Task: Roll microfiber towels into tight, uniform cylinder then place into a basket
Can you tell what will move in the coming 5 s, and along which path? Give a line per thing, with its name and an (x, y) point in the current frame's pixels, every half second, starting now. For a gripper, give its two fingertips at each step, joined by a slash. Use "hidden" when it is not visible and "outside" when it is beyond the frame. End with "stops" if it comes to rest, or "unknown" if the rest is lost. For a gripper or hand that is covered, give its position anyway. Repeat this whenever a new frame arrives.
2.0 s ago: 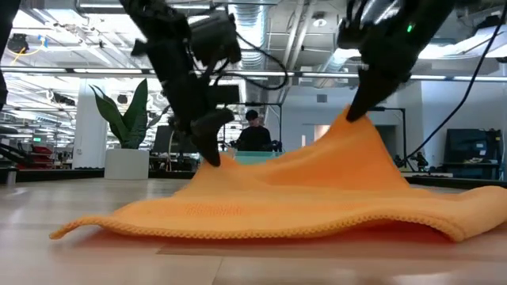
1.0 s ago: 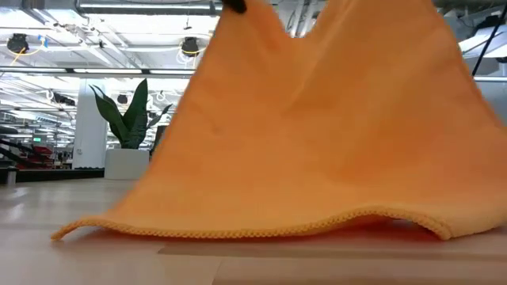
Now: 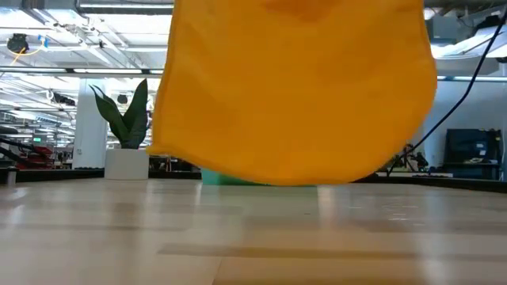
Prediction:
orange microfiber towel: (295, 57) (299, 57) (322, 55) (323, 74) (302, 107) (278, 130) (272, 109) (276, 95) (289, 101) (301, 108) (303, 126)
robot's left gripper: outside outside outside outside outside (198, 61)/(198, 61) (197, 19)/(197, 19) outside (211, 5)/(211, 5) (186, 26)/(186, 26) (154, 65)/(154, 65)
robot's right gripper: outside outside outside outside outside (372, 56)/(372, 56) (376, 21)/(376, 21) outside outside (426, 4)/(426, 4) (471, 33)/(471, 35)

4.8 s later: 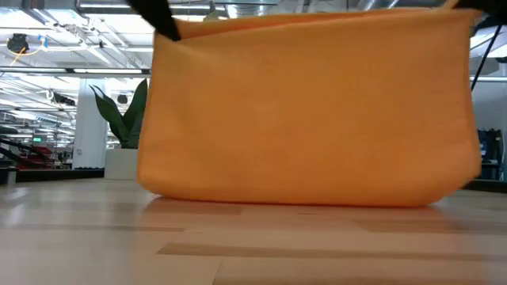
orange microfiber towel: (309, 112) (293, 142) (283, 154) (286, 168) (289, 178) (289, 185) (296, 192) stops
robot's left gripper: (171, 43)/(171, 43) (158, 81)/(158, 81) (172, 97)/(172, 97) (178, 128)/(178, 128) (193, 135)/(193, 135) (201, 134)/(203, 137) (197, 136)/(199, 142) (189, 122)/(190, 128) (196, 52)/(199, 55) (285, 86)/(290, 80) (271, 156)/(275, 153)
robot's right gripper: (458, 13)/(458, 14) (438, 72)/(437, 73) (413, 124)/(413, 124) (404, 114)/(404, 115) (387, 155)/(388, 155) (382, 173)/(382, 173) (377, 174)/(382, 174) (385, 128)/(391, 132) (371, 47)/(375, 59) (359, 51)/(362, 62) (350, 53)/(353, 61)

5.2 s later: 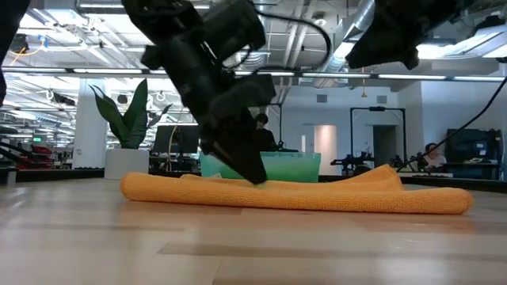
orange microfiber towel: (296, 192) (283, 191) (270, 189) (257, 188) (257, 188) (258, 194) (245, 197) (222, 196) (222, 196) (224, 198) (225, 200)
robot's left gripper: (262, 181)/(267, 180) (238, 186)/(241, 190) (267, 151)/(271, 155) (320, 162)/(327, 166) (314, 176)/(319, 179) (273, 213)/(271, 215) (155, 208)/(145, 207) (198, 160)/(196, 165) (224, 169)/(229, 173) (252, 194)/(258, 197) (270, 152)/(276, 154)
robot's right gripper: (346, 60)/(350, 67) (345, 66)/(349, 73) (345, 66)/(349, 73) (341, 72)/(346, 78) (341, 73)/(346, 79) (343, 76)/(348, 81) (344, 77)/(348, 82) stops

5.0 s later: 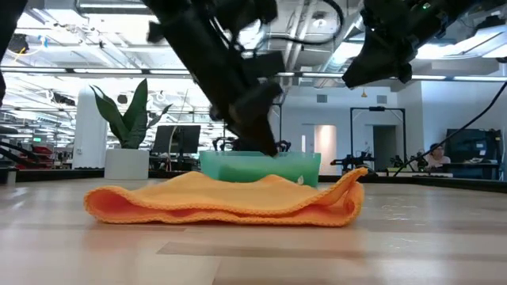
orange microfiber towel: (225, 200) (225, 200) (225, 200) (225, 200) (225, 200) (225, 200) (227, 200) (244, 199) (261, 198) (271, 197) (271, 197)
robot's left gripper: (270, 152)/(276, 154) (195, 99)/(199, 102) (172, 128)/(174, 131) (164, 157)/(166, 160) (173, 155)/(175, 158) (177, 154)/(178, 157) (161, 159)/(161, 161) (150, 161)/(151, 164) (156, 159)/(155, 162) (217, 130)/(213, 129) (169, 150)/(165, 151)
robot's right gripper: (343, 79)/(347, 85) (307, 96)/(311, 103) (283, 140)/(286, 144) (275, 168)/(275, 168) (280, 175)/(281, 175) (281, 175)/(281, 175) (279, 190)/(279, 190) (302, 196)/(302, 196) (325, 182)/(325, 181) (341, 118)/(340, 118) (353, 107)/(352, 108)

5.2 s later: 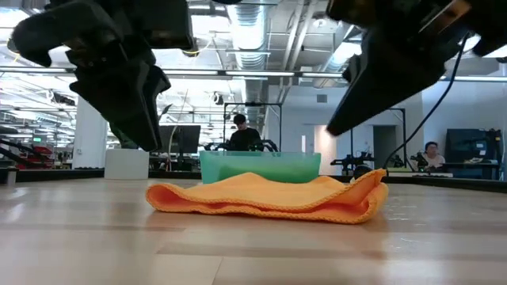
orange microfiber towel: (271, 197) (272, 197) (333, 198) (341, 198) (342, 198) (342, 198) (343, 198) (343, 199) (345, 199) (350, 197) (354, 195)
robot's left gripper: (160, 149)/(155, 149) (162, 147)/(157, 148) (175, 141)/(171, 140) (182, 137)/(179, 138) (205, 122)/(201, 123) (232, 104)/(222, 104) (256, 187)/(237, 209) (253, 196)/(233, 217) (255, 196)/(238, 215) (248, 202)/(241, 210) (250, 199)/(249, 200)
robot's right gripper: (333, 127)/(333, 128) (334, 204)/(333, 203) (391, 210)/(389, 210) (383, 104)/(381, 105) (451, 74)/(449, 75) (463, 77)/(456, 80) (485, 86)/(445, 97) (487, 174)/(425, 162) (484, 225)/(423, 203) (457, 219)/(444, 214) (453, 208)/(449, 206)

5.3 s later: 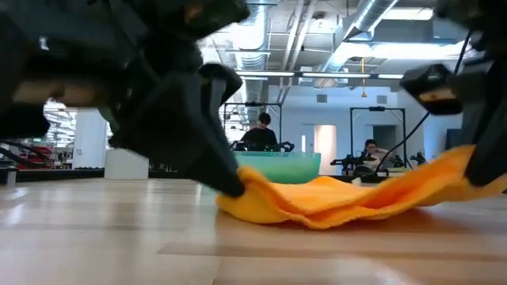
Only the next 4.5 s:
orange microfiber towel: (356, 194) (364, 138) (355, 144) (344, 170) (341, 176) (347, 187) (347, 190) stops
robot's left gripper: (246, 190)/(246, 190) (230, 91)/(230, 91) (246, 82)/(246, 82) (260, 123)/(261, 123) (260, 135)/(260, 135) (257, 136)/(258, 141) (248, 142)/(248, 148) (286, 146)/(289, 152) (294, 166)/(295, 171) (289, 170)/(289, 175)
robot's right gripper: (471, 181)/(467, 181) outside (449, 106)/(447, 106) (402, 152)/(402, 152) (395, 163)/(395, 163) (391, 165)/(392, 162) (403, 162)/(403, 152) (392, 114)/(391, 109) (400, 151)/(391, 149) (386, 175)/(385, 175)

